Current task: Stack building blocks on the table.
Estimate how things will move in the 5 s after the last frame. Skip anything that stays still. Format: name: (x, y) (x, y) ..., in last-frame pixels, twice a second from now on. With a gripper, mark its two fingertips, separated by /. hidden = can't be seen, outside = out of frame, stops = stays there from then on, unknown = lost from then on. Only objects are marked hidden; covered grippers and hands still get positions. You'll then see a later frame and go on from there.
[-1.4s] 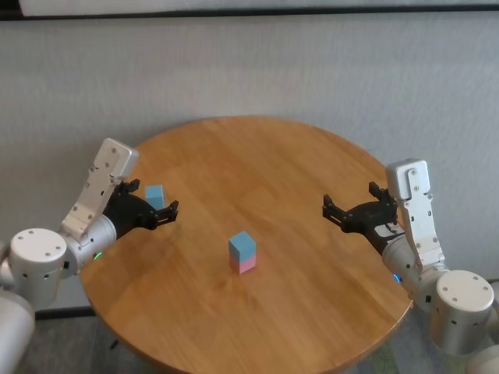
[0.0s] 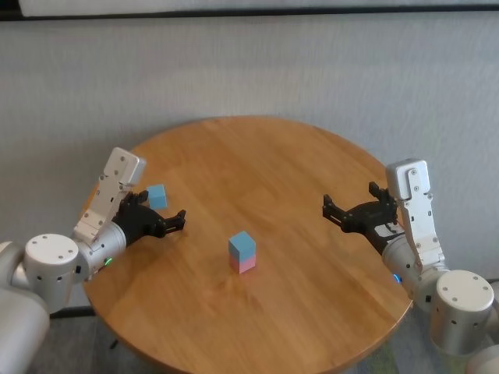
light blue cube: (157, 196) (157, 196) (157, 196) (157, 196) (157, 196) (157, 196) (157, 196) (159, 197) (162, 194) (161, 193) (151, 184)
robot's left gripper: (142, 195)/(177, 212) (140, 192)/(175, 209) (137, 192)/(173, 210) (137, 193)/(172, 210) (137, 189)/(172, 206) (138, 188)/(173, 205) (138, 189)/(172, 205) (142, 191)/(170, 204) (147, 193)/(165, 201) (146, 192)/(160, 199) (137, 183)/(151, 190)

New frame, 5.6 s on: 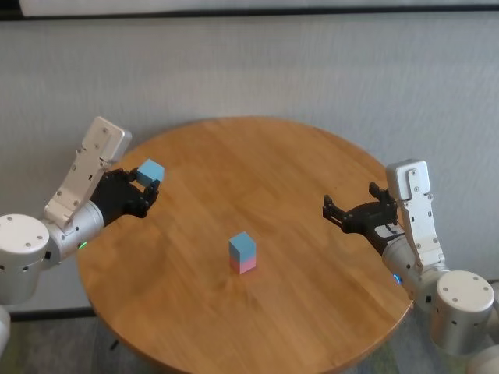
light blue cube: (150, 174) (168, 187) (197, 196) (232, 200) (238, 214) (244, 228) (245, 234) (240, 228) stops
robot's left gripper: (137, 174)/(152, 183) (156, 184)/(171, 195) (185, 192)/(199, 204) (216, 200)/(229, 213) (230, 216)/(243, 228) (232, 226)/(244, 238) (232, 228)/(245, 240) (228, 224)/(241, 236) (224, 224)/(237, 234) (226, 224)/(238, 235) (229, 225)/(241, 236)

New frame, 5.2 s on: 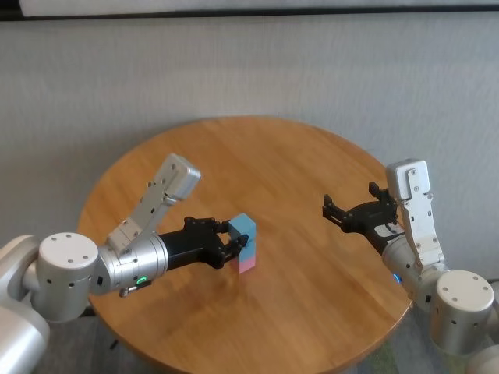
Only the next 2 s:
robot's left gripper: (229, 225)/(241, 236) (229, 226)/(241, 237) (227, 222)/(243, 237) (210, 200)/(238, 223) (151, 171)/(187, 196)

